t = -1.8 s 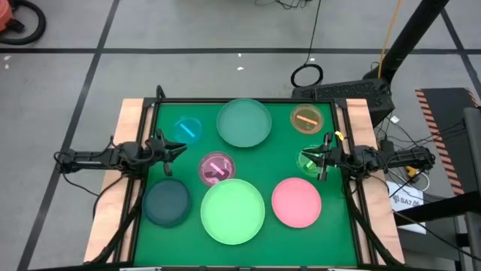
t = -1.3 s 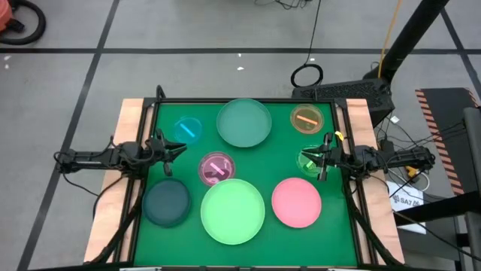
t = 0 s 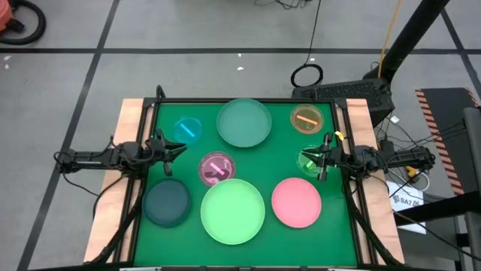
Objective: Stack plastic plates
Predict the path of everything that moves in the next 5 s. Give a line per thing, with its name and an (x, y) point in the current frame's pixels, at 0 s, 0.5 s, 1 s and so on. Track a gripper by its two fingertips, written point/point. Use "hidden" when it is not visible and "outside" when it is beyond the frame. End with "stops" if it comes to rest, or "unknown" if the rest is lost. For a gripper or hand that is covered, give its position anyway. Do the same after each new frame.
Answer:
robot's left gripper: (187, 145)/(187, 149) (187, 145)/(187, 149) (186, 144)/(187, 147) (180, 136)/(180, 139) (180, 133)/(180, 135) (189, 119)/(191, 121) (207, 147)/(208, 150) (211, 179)/(212, 182) (213, 182)/(214, 186) (212, 183)/(216, 192) (212, 182)/(216, 191)
robot's right gripper: (301, 155)/(302, 153) (301, 155)/(302, 153) (302, 154)/(302, 152) (304, 152)/(304, 150) (310, 128)/(311, 127) (315, 111)/(316, 109) stops

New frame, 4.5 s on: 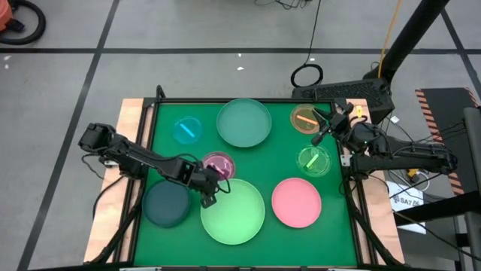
light green plate: (233, 212) (233, 212) (233, 212) (233, 212) (235, 214) (236, 215) (233, 217) (230, 211) (231, 192) (233, 174) (236, 153)
robot's left gripper: (212, 183)/(215, 192) (212, 183)/(216, 191) (213, 183)/(217, 192) (214, 183)/(218, 192) (218, 187)/(221, 195) (218, 188)/(221, 194) (219, 190)/(220, 191) (217, 186)/(217, 187) (218, 173)/(218, 174) (217, 139)/(217, 140) (218, 103)/(218, 103)

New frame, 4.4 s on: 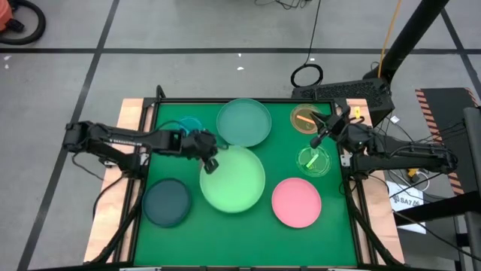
light green plate: (232, 179) (235, 159) (238, 139) (241, 118) (241, 119) (242, 119) stops
robot's left gripper: (217, 150)/(217, 150) (216, 111)/(217, 112) (222, 92)/(222, 93) (224, 96)/(225, 97) (224, 96)/(225, 97) (224, 97)/(226, 98) (229, 101)/(232, 105) (238, 125)/(239, 132) (236, 145)/(238, 152) (223, 146)/(224, 154) (210, 158)/(211, 166)
robot's right gripper: (310, 114)/(312, 113) (306, 111)/(307, 109) (307, 110)/(308, 109) (308, 110)/(309, 108) (308, 110)/(309, 108) (308, 110)/(309, 108) (307, 111)/(308, 109) (293, 129)/(293, 127) (291, 130)/(292, 129) (278, 165)/(278, 164) (276, 184)/(277, 183)

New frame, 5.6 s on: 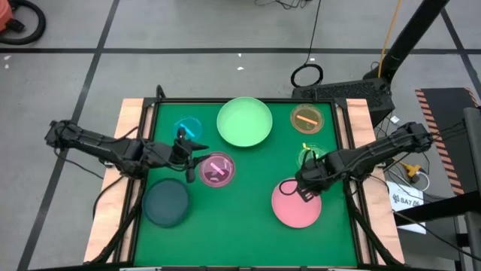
pink plate: (296, 202) (296, 202) (296, 202) (296, 202) (298, 202) (299, 202) (290, 200) (279, 191) (266, 173) (254, 142) (249, 117)
robot's left gripper: (210, 147)/(212, 155) (209, 138)/(211, 145) (207, 129)/(210, 137) (205, 132)/(207, 139) (204, 133)/(207, 140) (204, 132)/(207, 140) (204, 133)/(207, 140) (205, 132)/(208, 139) (205, 132)/(208, 139) (203, 127)/(205, 134) (200, 126)/(203, 133)
robot's right gripper: (314, 191)/(318, 188) (312, 192)/(320, 188) (310, 187)/(318, 184) (310, 190)/(318, 187) (311, 192)/(320, 188) (313, 194)/(318, 192) (309, 191)/(309, 191) (303, 181)/(303, 181) (284, 161)/(284, 161) (272, 127)/(272, 127) (265, 99)/(265, 99)

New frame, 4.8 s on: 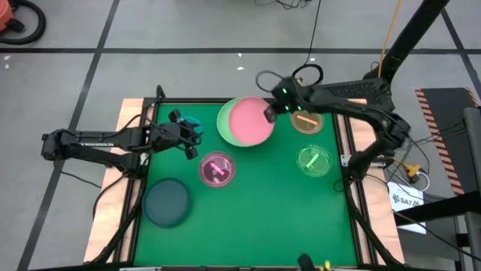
robot's left gripper: (201, 125)/(204, 132) (199, 126)/(202, 133) (199, 126)/(203, 133) (195, 130)/(199, 136) (192, 148)/(196, 153) (191, 171)/(192, 178) (180, 180)/(181, 187) (177, 177)/(177, 185) stops
robot's right gripper: (268, 107)/(268, 107) (262, 99)/(262, 99) (258, 103)/(259, 102) (255, 102)/(257, 100) (254, 120)/(255, 116) (259, 131)/(259, 126) (266, 131)/(266, 126) (268, 133)/(269, 127) stops

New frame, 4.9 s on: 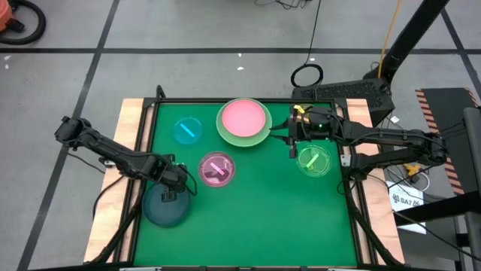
dark teal plate: (166, 202) (172, 205) (179, 209) (183, 212) (203, 185) (220, 151) (231, 124) (236, 108) (236, 110) (236, 113) (237, 114)
robot's left gripper: (177, 178)/(177, 185) (179, 179)/(179, 185) (179, 185)/(179, 185) (183, 186)/(183, 186) (195, 172)/(195, 173) (206, 119)/(206, 119) (215, 95)/(215, 95) (217, 103)/(217, 103) (216, 105)/(217, 105) stops

